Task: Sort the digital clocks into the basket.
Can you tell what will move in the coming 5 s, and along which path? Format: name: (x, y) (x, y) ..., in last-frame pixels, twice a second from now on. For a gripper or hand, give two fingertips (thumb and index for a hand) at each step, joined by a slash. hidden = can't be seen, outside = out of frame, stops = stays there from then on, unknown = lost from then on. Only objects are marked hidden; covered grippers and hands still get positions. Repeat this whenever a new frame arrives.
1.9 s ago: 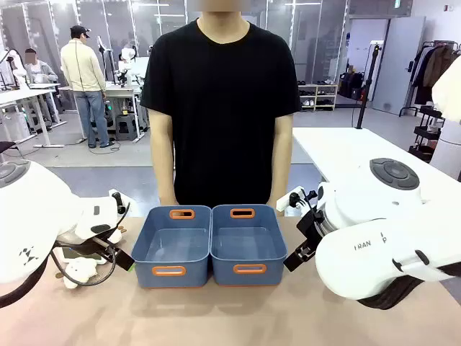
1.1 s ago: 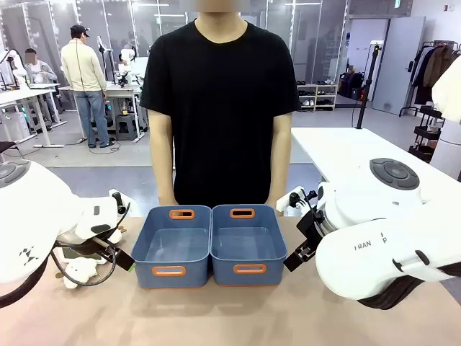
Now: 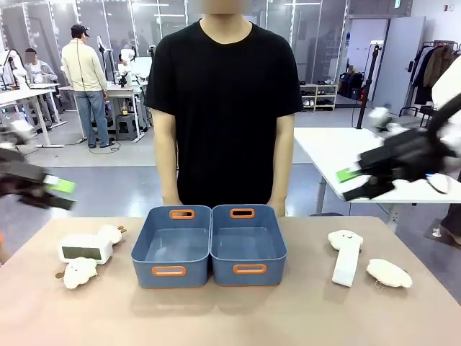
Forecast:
white cloud plush: (345, 240) (345, 240) (345, 240) (327, 226) (309, 211) (267, 194) (182, 211) (184, 245) stops
hand on the left: (180, 217)/(175, 226) (182, 217)/(177, 226) (189, 216)/(184, 226) (196, 215)/(190, 225) (202, 214)/(196, 225) (200, 213)/(195, 223) (183, 205)/(179, 217) (181, 203)/(177, 214) (186, 210)/(182, 221) (191, 216)/(187, 227) (191, 216)/(186, 227)
hand on the right: (269, 213)/(274, 223) (270, 212)/(274, 222) (282, 194)/(278, 203) (286, 195)/(287, 207) (289, 196)/(296, 210) (261, 191)/(270, 206) (177, 213)/(182, 223) (177, 239)/(186, 249) (242, 216)/(248, 225) (294, 198)/(296, 206) (289, 203)/(290, 210)
robot's left gripper: (74, 194)/(76, 207) outside outside outside outside outside outside outside outside (56, 252)/(73, 227) (75, 245)/(89, 223)
robot's right gripper: (341, 199)/(336, 180) outside outside outside stops

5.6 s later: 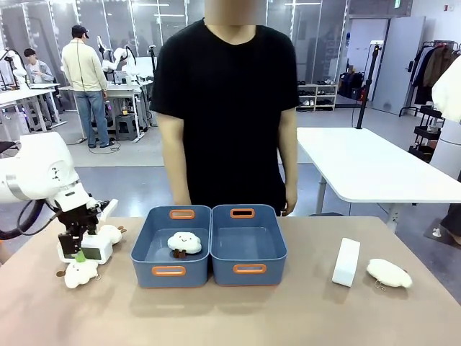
white digital clock: (85, 249) (81, 248) (60, 234) (13, 200) hidden hidden hidden (50, 176) (149, 183) (231, 196) (242, 229)
white cloud plush: (109, 235) (109, 235) (110, 236) (117, 240) (148, 249) (180, 257) stops
hand on the left: (190, 216)/(186, 227) (199, 206)/(193, 215) (143, 206)/(128, 210) (135, 230)/(112, 242) (161, 238)/(146, 249) (187, 245)/(180, 257) (200, 190)/(196, 203) (185, 205)/(180, 216) (186, 207)/(180, 217) (189, 208)/(184, 218) (202, 208)/(197, 218)
hand on the right: (284, 208)/(283, 215) (291, 214)/(296, 221) (285, 215)/(289, 223) (273, 210)/(278, 220) (276, 210)/(279, 218) (278, 210)/(280, 216) (290, 213)/(295, 217) (285, 211)/(287, 216) (278, 209)/(281, 216) (275, 208)/(278, 216) (283, 211)/(287, 217)
robot's left gripper: (85, 260)/(94, 248) (90, 261)/(95, 254) (76, 244)/(83, 234) outside/(10, 199) outside outside outside (57, 181)/(71, 173) (200, 190)/(206, 178) (246, 209)/(248, 196) (247, 239)/(249, 216)

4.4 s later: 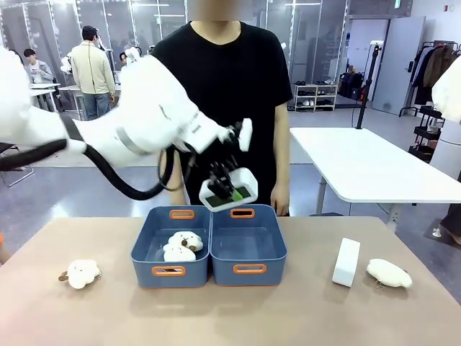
white digital clock: (228, 190) (240, 223) (249, 250) stops
white cloud plush: (389, 273) (389, 273) (389, 273) (389, 273) (386, 270) (366, 249) (316, 217) (249, 198) (176, 237) stops
hand on the left: (186, 208)/(181, 218) (199, 208)/(194, 218) (212, 207)/(207, 217) (215, 200)/(210, 210) (207, 202)/(201, 207) (195, 201)/(189, 205) (181, 202)/(175, 207) (167, 204)/(162, 209) (170, 202)/(166, 208) (186, 203)/(181, 212) (186, 207)/(181, 217)
hand on the right: (273, 208)/(277, 216) (281, 210)/(285, 217) (296, 209)/(300, 215) (335, 203)/(342, 212) (366, 240)/(388, 252) (348, 236)/(364, 249) (304, 206)/(317, 219) (240, 191)/(250, 205) (176, 223)/(186, 233) (235, 179)/(228, 185) (259, 193)/(256, 199)
robot's left gripper: (241, 200)/(243, 187) (245, 241)/(248, 218) (248, 229)/(250, 206) (219, 210)/(226, 195) (138, 181)/(154, 181) outside outside stops
robot's right gripper: outside outside outside outside outside outside outside outside outside (450, 226)/(418, 197) (380, 257)/(342, 239)

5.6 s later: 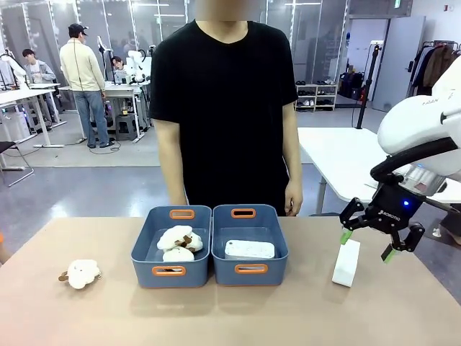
white digital clock: (346, 262) (347, 262) (347, 262) (350, 263) (351, 243) (329, 211) (362, 209) (459, 220) (437, 224) (345, 211) (266, 218)
white cloud plush: (81, 273) (81, 273) (81, 273) (81, 273) (81, 273) (92, 266) (121, 222) (189, 236) (194, 237) (194, 241) (194, 241)
hand on the left: (187, 212)/(181, 223) (188, 211)/(182, 221) (174, 206)/(165, 212) (135, 203)/(124, 205) (104, 251)/(73, 258) (106, 257)/(83, 271) (132, 218)/(115, 232) (188, 239)/(171, 248) (207, 213)/(183, 225) (208, 202)/(202, 209) (176, 214)/(171, 224)
hand on the right: (287, 210)/(290, 215) (295, 209)/(297, 216) (299, 212)/(303, 220) (295, 215)/(300, 223) (265, 207)/(270, 217) (249, 204)/(253, 214) (252, 205)/(256, 215) (269, 208)/(274, 216) (290, 212)/(294, 217) (291, 213)/(295, 219) (276, 210)/(280, 219)
robot's right gripper: (381, 261)/(343, 244) (370, 272)/(333, 256) (360, 274)/(328, 261) (356, 277)/(342, 272) (359, 266)/(340, 258) (328, 220)/(314, 209) (349, 225)/(337, 213) outside (448, 239)/(443, 222) (322, 220)/(308, 210) (273, 232)/(257, 227)

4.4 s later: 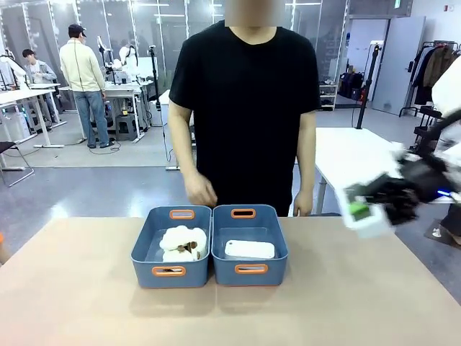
white digital clock: (364, 210) (269, 216) (255, 226) (246, 228) stops
hand on the left: (215, 200)/(210, 205) (176, 213)/(171, 223) (176, 215)/(171, 225) (179, 213)/(174, 223) (205, 208)/(199, 220) (207, 208)/(201, 219) (195, 206)/(189, 218) (182, 208)/(176, 219) stops
hand on the right: (295, 214)/(299, 218) (277, 210)/(281, 219) (274, 210)/(278, 219) (282, 210)/(286, 218) (284, 213)/(290, 220) (292, 213)/(297, 221) (282, 210)/(286, 218) (266, 207)/(271, 218) stops
robot's right gripper: (350, 223)/(338, 211) (273, 229)/(256, 224) (264, 234)/(240, 227) (269, 230)/(241, 221) (269, 232)/(241, 223) (269, 231)/(240, 222) (267, 229)/(239, 218) (336, 221)/(319, 192) (422, 216)/(432, 181) (420, 215)/(429, 181) (420, 215)/(428, 180)

